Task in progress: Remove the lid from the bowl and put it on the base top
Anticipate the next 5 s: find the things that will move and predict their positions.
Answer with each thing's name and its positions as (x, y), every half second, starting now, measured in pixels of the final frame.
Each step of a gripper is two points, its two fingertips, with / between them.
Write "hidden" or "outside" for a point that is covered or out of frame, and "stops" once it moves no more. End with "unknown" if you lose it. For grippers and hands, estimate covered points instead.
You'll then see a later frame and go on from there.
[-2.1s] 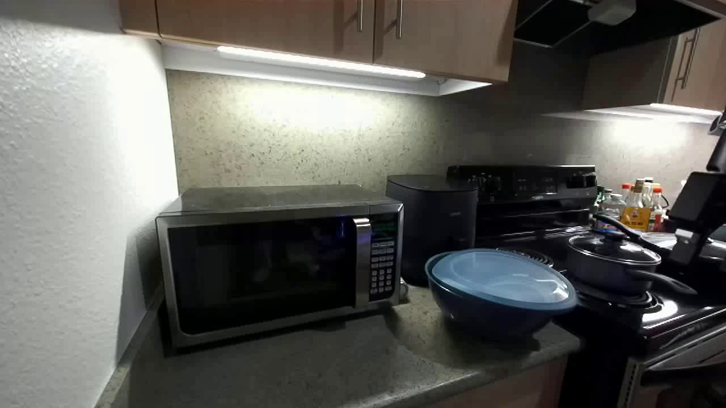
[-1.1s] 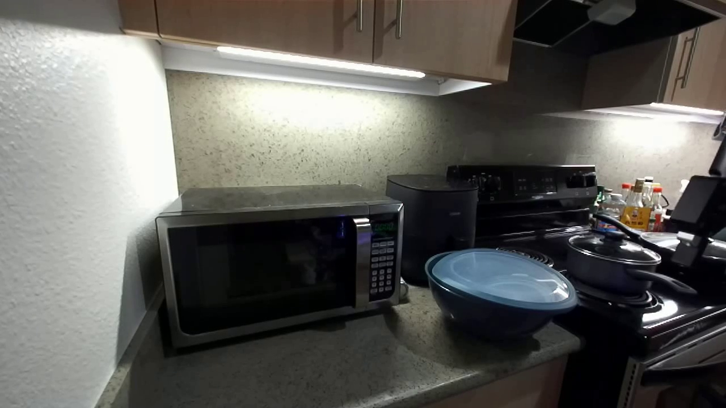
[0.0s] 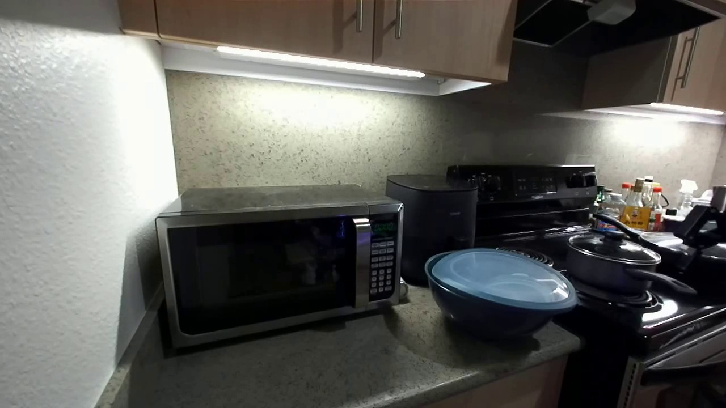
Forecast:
gripper: outside/(683, 273) (670, 308)/(616, 285) (661, 320)/(609, 301) (654, 314)/(604, 292) (658, 312)/(607, 289) (644, 324)/(595, 304) (616, 304)/(576, 272) (614, 303)/(573, 270) (589, 307)/(554, 273) (578, 313)/(544, 281) (562, 299)/(543, 279)

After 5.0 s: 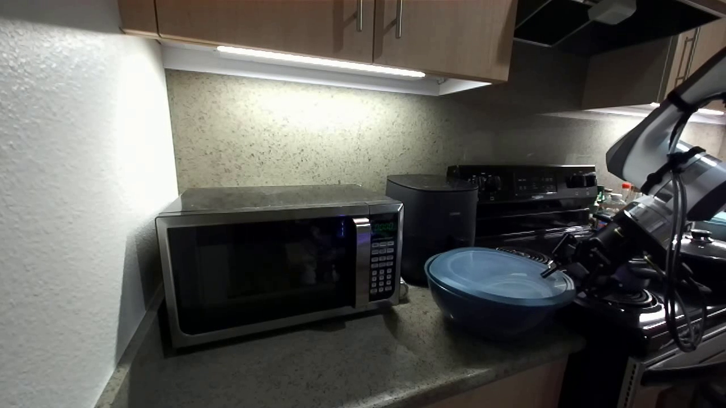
translucent blue lid: (501, 277) (503, 275) (505, 274) (510, 276) (519, 282) (529, 271) (538, 256) (544, 244) (549, 239) (518, 269) (470, 314)
large blue bowl: (498, 295) (497, 295) (495, 296) (499, 297) (509, 299) stops
gripper: (562, 299)/(543, 279) (556, 288)/(545, 276) (558, 283)/(548, 271) (567, 289)/(555, 278) (582, 301)/(568, 292) (561, 253)/(559, 251) (562, 220)/(561, 218) (564, 210)/(563, 209) (580, 208)/(580, 205) (551, 212)/(551, 210) (474, 284)/(473, 283)

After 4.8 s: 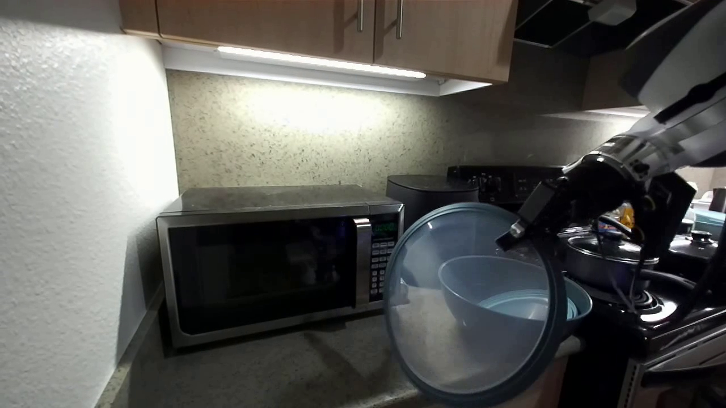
translucent blue lid: (475, 304) (462, 331) (454, 338) (437, 322) (414, 320) (410, 325) (406, 330) (401, 331) (397, 333) (401, 347) (406, 387)
gripper: (499, 251)/(498, 249) (465, 307)/(464, 306) (476, 290)/(475, 289) (473, 278)/(473, 277) (432, 258)/(432, 256) (431, 267)/(431, 265) (433, 288)/(433, 286) (431, 285)/(430, 284) (429, 279)/(424, 271) (430, 271)/(418, 253) (415, 247)/(404, 228)

